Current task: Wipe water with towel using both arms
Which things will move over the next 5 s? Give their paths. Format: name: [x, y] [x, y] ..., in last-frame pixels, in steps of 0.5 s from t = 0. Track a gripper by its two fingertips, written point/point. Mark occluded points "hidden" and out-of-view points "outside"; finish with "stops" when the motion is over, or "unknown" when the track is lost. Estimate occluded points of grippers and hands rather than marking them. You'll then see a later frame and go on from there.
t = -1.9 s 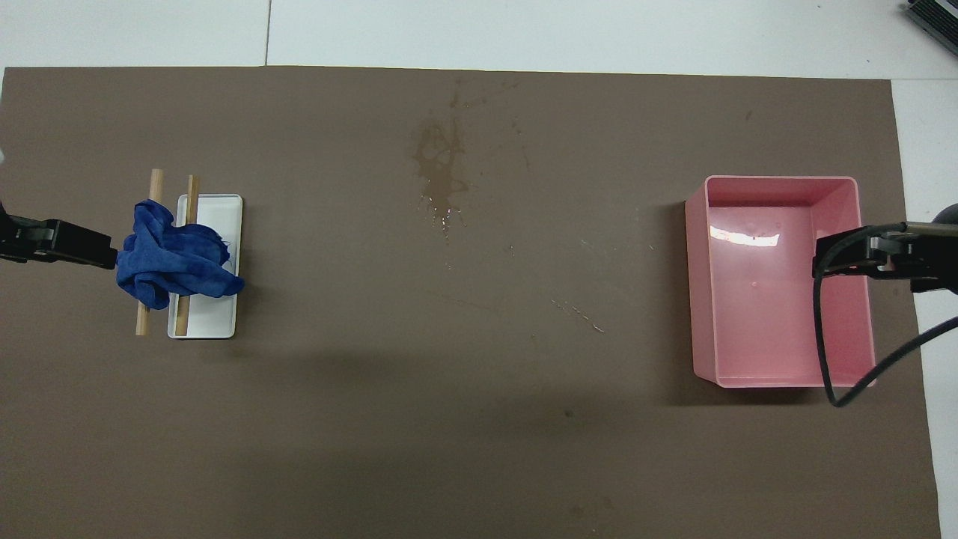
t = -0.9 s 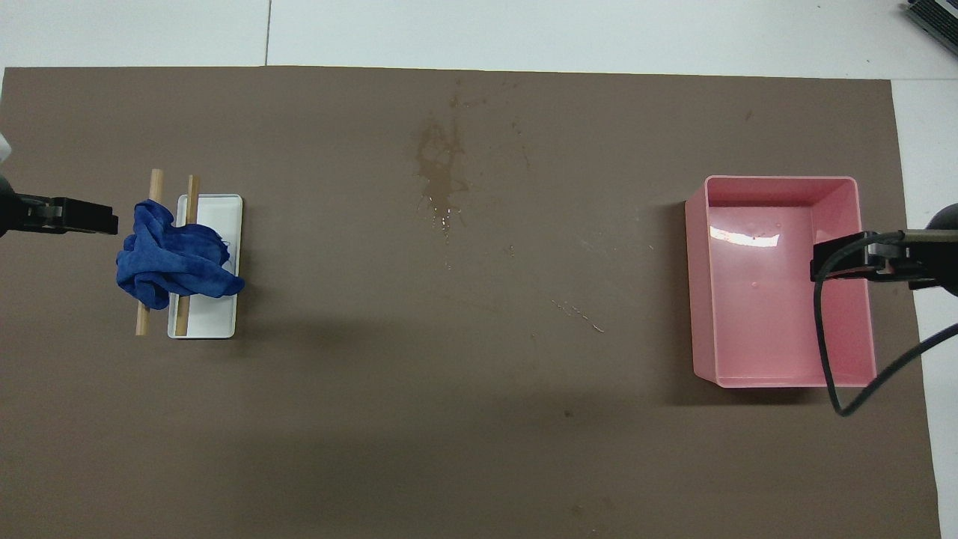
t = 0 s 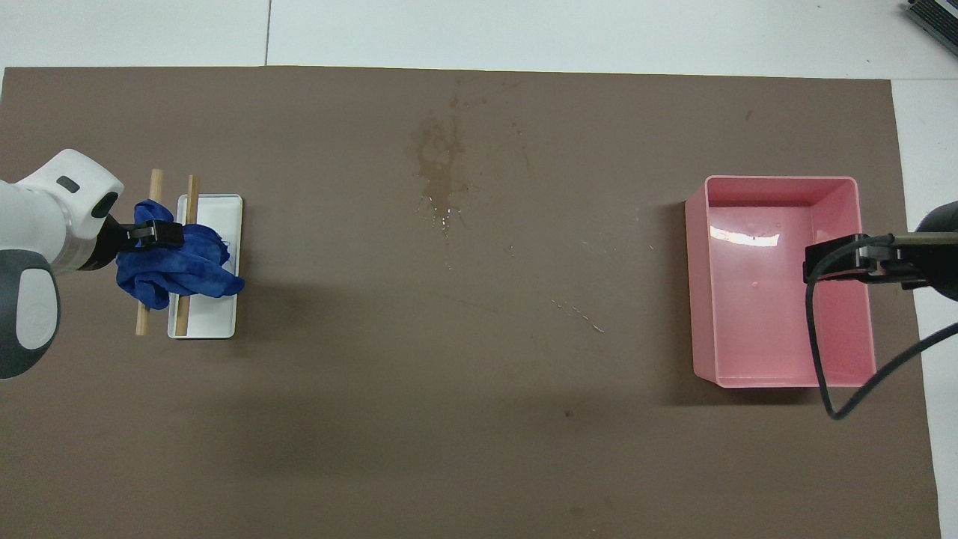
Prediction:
blue towel: [174, 259] [175, 259] [177, 263] [210, 267] [259, 271] [303, 268] [355, 265] [376, 270] [376, 273] [370, 277] [367, 279]
robot's left gripper: [176, 239]/[114, 249] [165, 243]/[137, 248] [145, 242]/[132, 246] [184, 242]/[174, 252] [223, 250]/[218, 266] [277, 252]/[274, 270] [338, 243]/[337, 261] [356, 258]/[355, 277] [356, 261]/[355, 280] [354, 261]/[353, 280] [353, 258]/[351, 293]
robot's right gripper: [904, 278]/[811, 272] [904, 277]/[810, 272] [904, 276]/[810, 271] [858, 284]/[770, 271] [737, 305]/[672, 254] [564, 319]/[535, 236] [433, 325]/[432, 233] [387, 331]/[390, 242] [393, 301]/[402, 216] [380, 294]/[383, 255] [391, 286]/[389, 267]

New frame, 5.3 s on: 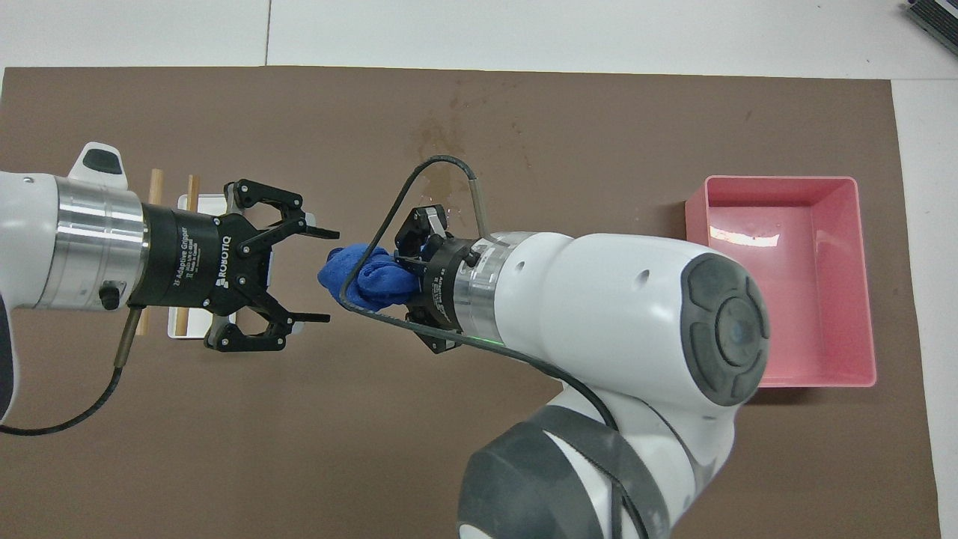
blue towel: [370, 277] [386, 199] [421, 129] [449, 92] [450, 114] [443, 141] [439, 157] [439, 186] [446, 232] [463, 277] [508, 301]
robot's left gripper: [331, 239]/[324, 309] [276, 219]/[244, 293] [183, 206]/[123, 245] [141, 263]/[61, 267] [136, 255]/[58, 244] stops
robot's right gripper: [395, 279]/[392, 262] [401, 188]/[396, 173] [435, 109]/[427, 98] [447, 85]/[438, 79] [446, 110]/[436, 106] [433, 149]/[424, 148] [431, 158]/[422, 156] [435, 193]/[426, 190] [439, 242]/[430, 239] [462, 298]/[453, 295] [514, 308]/[504, 304]

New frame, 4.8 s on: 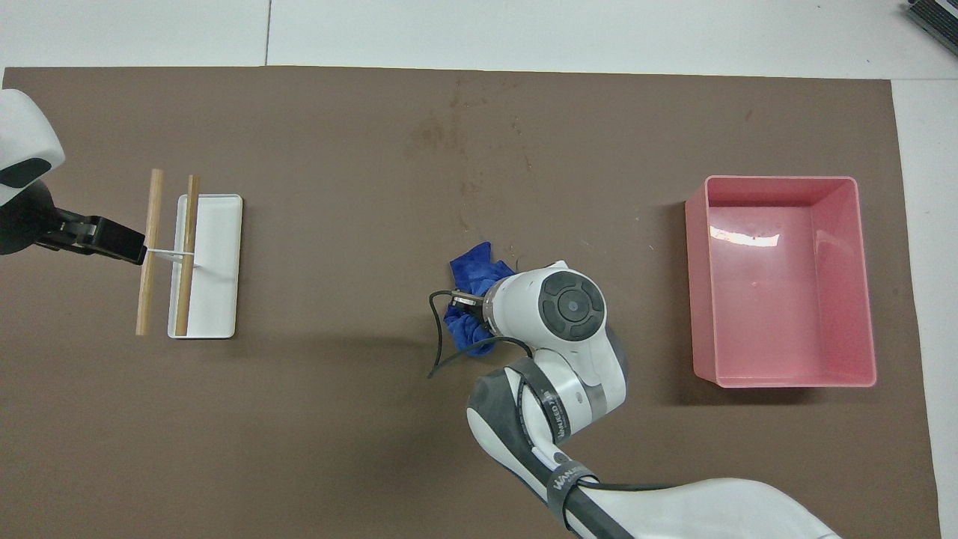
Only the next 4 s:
blue towel: [479, 295] [553, 305] [669, 295] [749, 286] [757, 300] [761, 313] [758, 319] stops
robot's right gripper: [486, 312]/[476, 309] [559, 300]/[548, 295] [683, 295]/[670, 290] [768, 278]/[755, 276] [781, 295]/[769, 293] [772, 323]/[754, 321] [808, 316]/[749, 311] [840, 271]/[765, 263] [900, 246]/[814, 231]

